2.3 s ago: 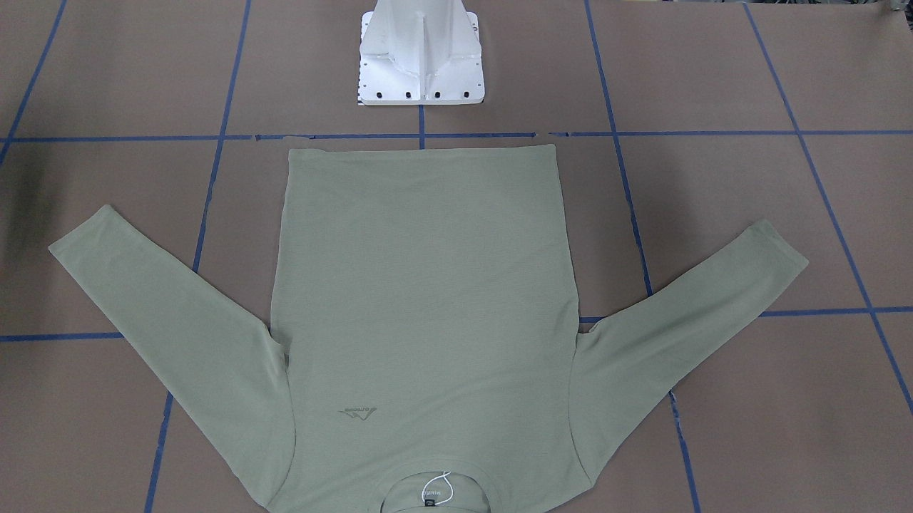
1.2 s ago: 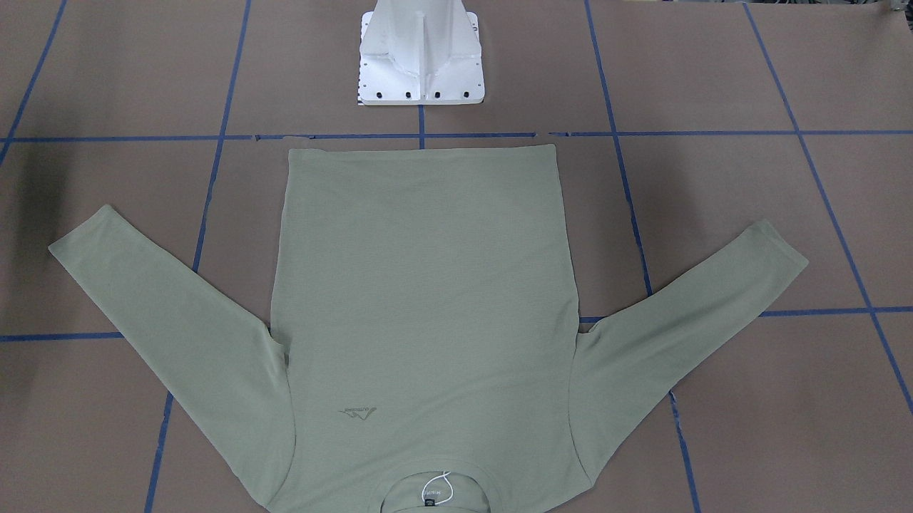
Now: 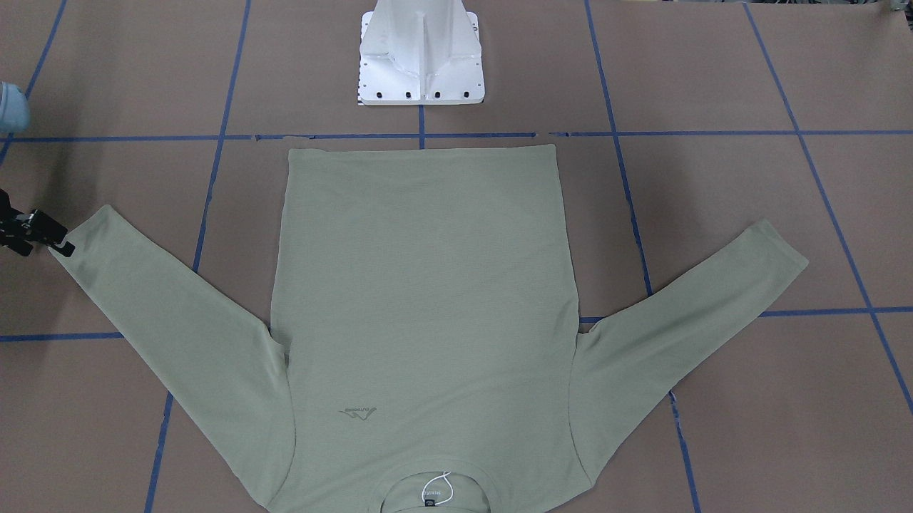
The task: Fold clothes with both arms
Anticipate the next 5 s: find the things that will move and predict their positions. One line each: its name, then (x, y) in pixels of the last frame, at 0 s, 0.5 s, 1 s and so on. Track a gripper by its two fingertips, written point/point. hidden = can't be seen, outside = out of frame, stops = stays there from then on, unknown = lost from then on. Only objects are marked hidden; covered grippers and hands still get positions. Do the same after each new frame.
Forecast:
green long-sleeve shirt: (424, 338) (424, 338) (424, 338) (424, 338) (424, 338) (434, 340) (447, 340) (460, 339) stops
robot's right gripper: (72, 253)/(33, 253) (74, 252)/(38, 251) (72, 251)/(48, 251) (64, 250)/(63, 250) (76, 246)/(75, 246) (152, 267)/(151, 267) (325, 299)/(324, 299) (495, 327)/(494, 326) (560, 323)/(559, 323) (580, 307)/(579, 307) (597, 313)/(572, 310)

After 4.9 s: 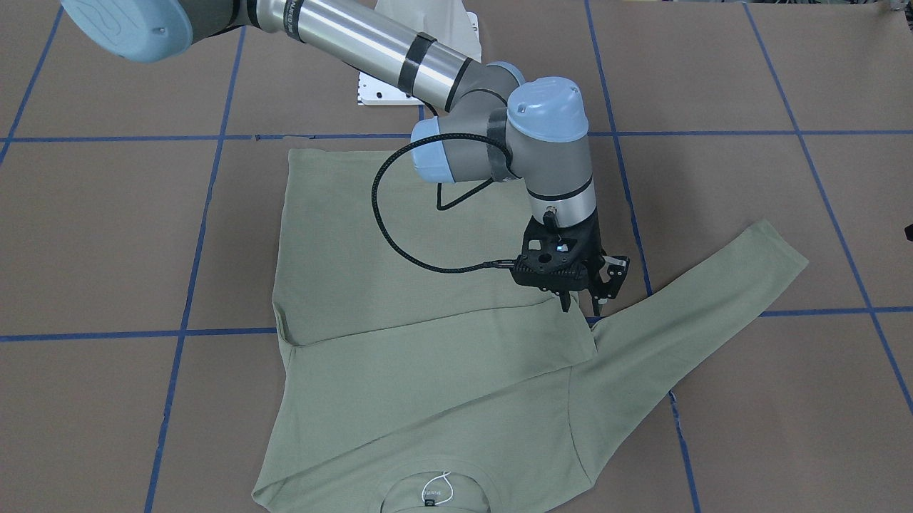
robot's left gripper: outside/(908, 237) (911, 265)/(862, 244) (852, 268)/(809, 253) (827, 266)/(785, 255) (826, 262)/(786, 251) (819, 262)/(781, 251) (811, 261)/(777, 250) (805, 259)/(776, 251) (787, 259)/(782, 258) (767, 258)/(766, 258) (656, 263)/(655, 262)
robot's right gripper: (593, 313)/(574, 310) (624, 307)/(564, 300) (525, 312)/(469, 304) (466, 315)/(414, 306) (369, 316)/(323, 305) (265, 308)/(223, 297) (253, 305)/(211, 294) (251, 301)/(209, 290) (250, 297)/(208, 287) (243, 297)/(202, 286) (186, 295)/(142, 287)

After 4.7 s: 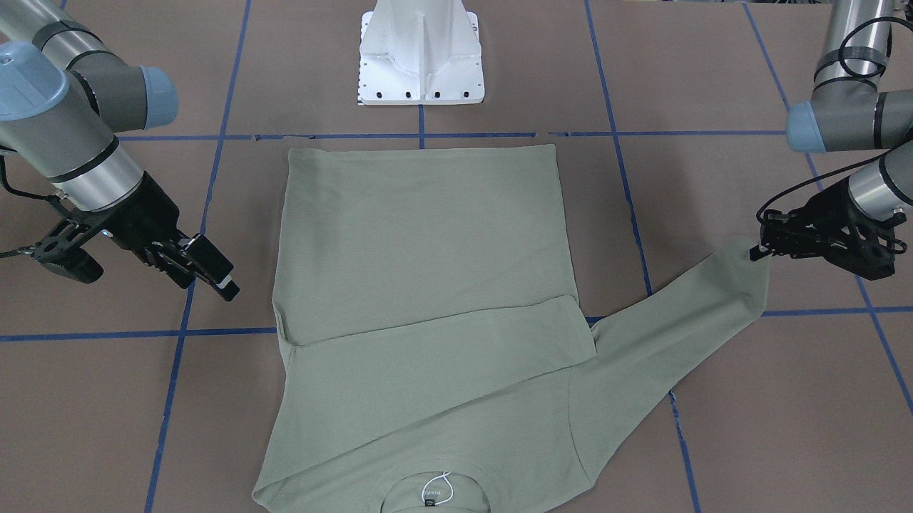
green long-sleeve shirt: (458, 338) (448, 339) (438, 341) (433, 341) stops
robot's left gripper: (750, 259)/(749, 258) (586, 266)/(585, 265) (417, 315)/(415, 315) (326, 299)/(324, 299) (314, 299)/(313, 299) (298, 315)/(289, 314) (306, 314)/(248, 302) (367, 299)/(314, 290) (469, 265)/(424, 256) (514, 243)/(469, 234) (516, 240)/(471, 231)
robot's right gripper: (232, 297)/(191, 286) (164, 294)/(119, 287) (120, 290)/(74, 284) (92, 284)/(48, 278) (86, 281)/(42, 276) (84, 278)/(41, 273) (91, 275)/(48, 270) (169, 244)/(132, 238) (263, 205)/(229, 197) (306, 163)/(277, 154) (303, 153)/(278, 144)

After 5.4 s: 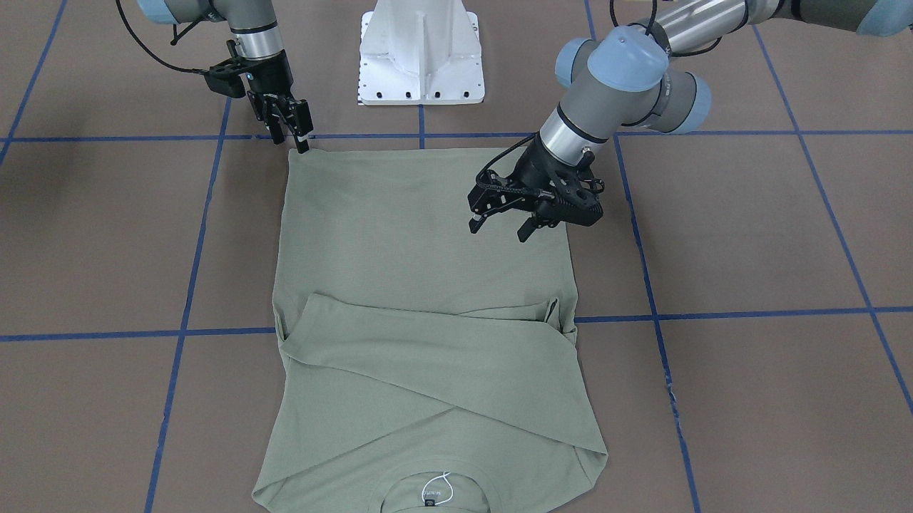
robot's left gripper: (517, 241)/(472, 232) (515, 241)/(471, 232) (516, 242)/(471, 232) (516, 242)/(471, 232) (516, 241)/(471, 231) (539, 223)/(497, 218) (542, 179)/(505, 183) (566, 162)/(531, 170) (561, 155)/(529, 162) (553, 149)/(528, 155) (554, 149)/(533, 154)

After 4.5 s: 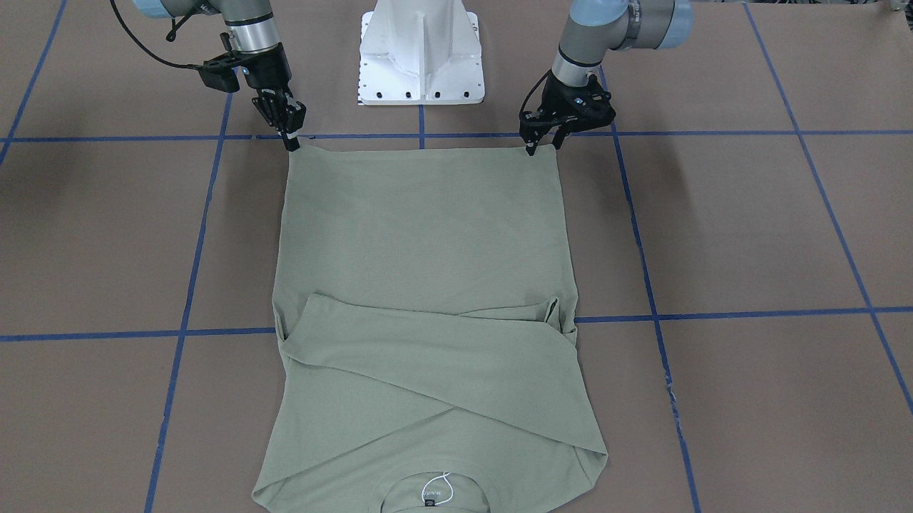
green long-sleeve shirt: (429, 339) (429, 339) (429, 338) (431, 329) (432, 320) (430, 302) (430, 301) (433, 321) (436, 342) (436, 350) (434, 355)
robot's left gripper: (553, 149)/(528, 155) (554, 149)/(533, 154) (556, 151)/(542, 154) (548, 148)/(547, 148) (536, 111)/(534, 112) (521, 70)/(520, 70) (530, 89)/(529, 89) (556, 180)/(555, 180) (597, 262)/(595, 262) (610, 341)/(608, 342) (613, 377)/(612, 378)
robot's right gripper: (295, 151)/(294, 151) (296, 151)/(295, 151) (296, 151)/(295, 151) (296, 151)/(295, 151) (297, 139)/(297, 139) (287, 104)/(286, 104) (263, 115)/(262, 114) (257, 218)/(256, 217) (249, 312)/(248, 312) (261, 380)/(260, 379) (270, 412)/(269, 411)

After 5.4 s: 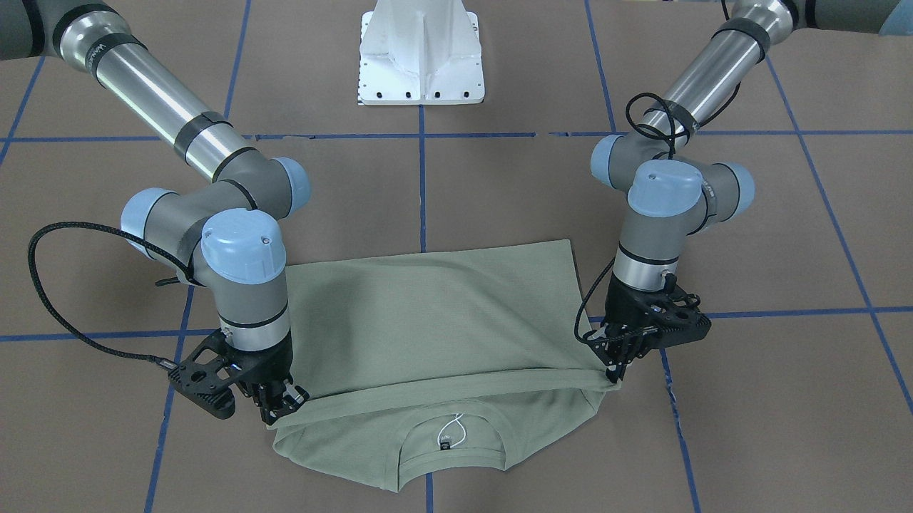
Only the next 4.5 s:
robot's left gripper: (614, 381)/(612, 381) (617, 382)/(615, 383) (619, 382)/(617, 383) (624, 381)/(608, 384) (616, 373)/(590, 376) (600, 355)/(579, 355) (615, 341)/(570, 343) stops
robot's right gripper: (272, 420)/(271, 419) (273, 427)/(272, 426) (271, 429)/(270, 428) (282, 435)/(268, 425) (295, 416)/(268, 400) (285, 316)/(258, 302) (293, 284)/(264, 268) (294, 286)/(265, 269) (292, 283)/(268, 269) (284, 279)/(273, 273)

